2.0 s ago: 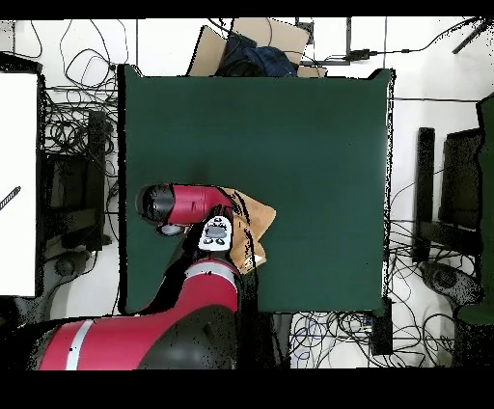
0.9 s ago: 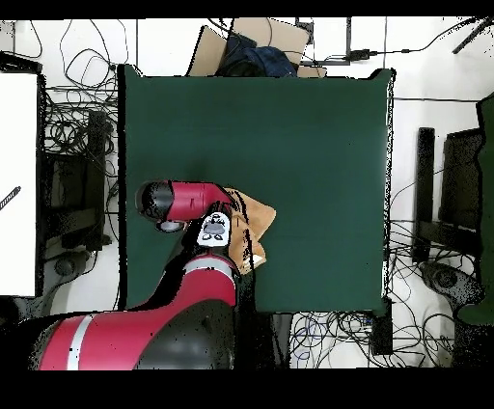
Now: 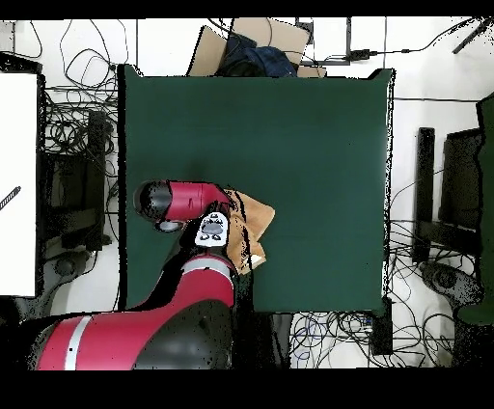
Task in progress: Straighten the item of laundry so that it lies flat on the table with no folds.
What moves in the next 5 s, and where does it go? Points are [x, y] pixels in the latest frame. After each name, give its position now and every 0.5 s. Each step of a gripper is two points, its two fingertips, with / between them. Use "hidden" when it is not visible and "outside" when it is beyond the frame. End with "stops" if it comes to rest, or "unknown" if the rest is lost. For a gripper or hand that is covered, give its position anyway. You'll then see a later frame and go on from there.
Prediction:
tan towel: [230, 228] [230, 228] [228, 225] [224, 221] [215, 215] [215, 214] [214, 213] [211, 208] [210, 205] [207, 200] [203, 190]
gripper: [183, 215]/[183, 215] [182, 215]/[182, 215] [183, 201]/[183, 201] [181, 186]/[181, 186] [186, 169]/[186, 169] [188, 169]/[188, 169] [188, 168]/[188, 168] [187, 158]/[187, 158] [187, 156]/[187, 156] [186, 152]/[186, 152] [182, 140]/[182, 140]

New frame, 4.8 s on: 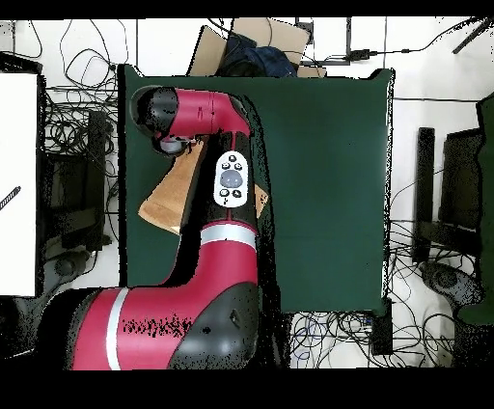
gripper: [182, 143]/[182, 143] [175, 138]/[187, 137] [173, 137]/[189, 135] [180, 138]/[196, 137] [199, 142]/[215, 142] [209, 149]/[225, 150] [204, 154]/[219, 155] [202, 156]/[217, 156] [214, 153]/[229, 154] [228, 156]/[243, 157] [228, 160]/[244, 161]

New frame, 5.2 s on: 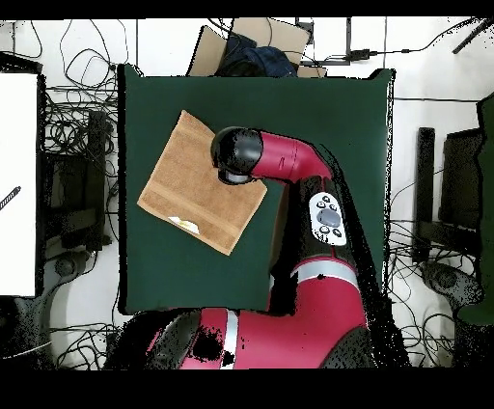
gripper: [229, 162]/[244, 162] [230, 168]/[244, 168] [229, 171]/[244, 172] [229, 174]/[243, 175] [227, 176]/[241, 177] [226, 176]/[239, 177] [226, 174]/[240, 175] [226, 174]/[240, 175] [227, 174]/[240, 175] [233, 174]/[233, 174] [233, 174]/[233, 174]

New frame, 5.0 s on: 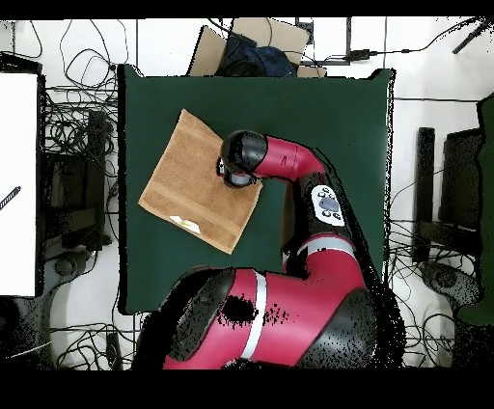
tan towel: [201, 184] [206, 181] [223, 177] [237, 174] [236, 173] [240, 169] [243, 167] [259, 169] [277, 172] [281, 175] [274, 178]
gripper: [233, 174]/[233, 174] [239, 173]/[239, 173] [257, 171]/[257, 171] [264, 171]/[264, 171] [260, 169]/[260, 169] [267, 165]/[267, 165] [270, 161]/[270, 161] [291, 167]/[291, 167] [317, 174]/[317, 174] [300, 176]/[300, 176] [280, 183]/[280, 183]

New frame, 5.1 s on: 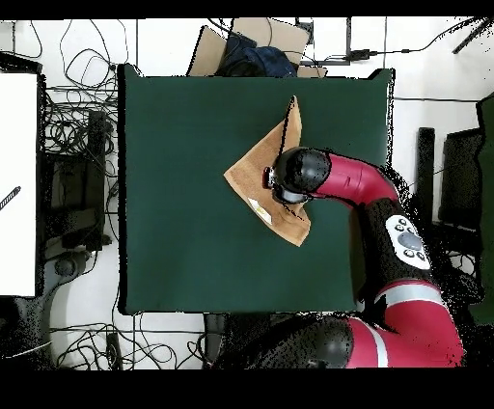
tan towel: [273, 178] [271, 180] [272, 180] [272, 181] [272, 181] [276, 178] [287, 176] stops
gripper: [279, 184]/[279, 184] [277, 186]/[277, 186] [268, 188]/[282, 189] [265, 192]/[279, 193] [264, 193]/[278, 194] [274, 191]/[289, 192] [280, 189]/[295, 190] [280, 187]/[295, 189] [275, 186]/[290, 188] [271, 185]/[286, 187] [257, 185]/[272, 186]

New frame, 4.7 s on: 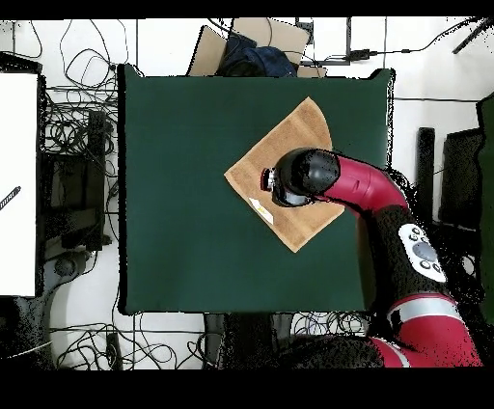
gripper: [269, 185]/[283, 187] [253, 185]/[267, 186] [248, 187]/[263, 187] [247, 192]/[261, 193] [246, 196]/[260, 197] [245, 196]/[259, 197] [244, 190]/[258, 191] [242, 185]/[256, 185] [245, 189]/[259, 190] stops

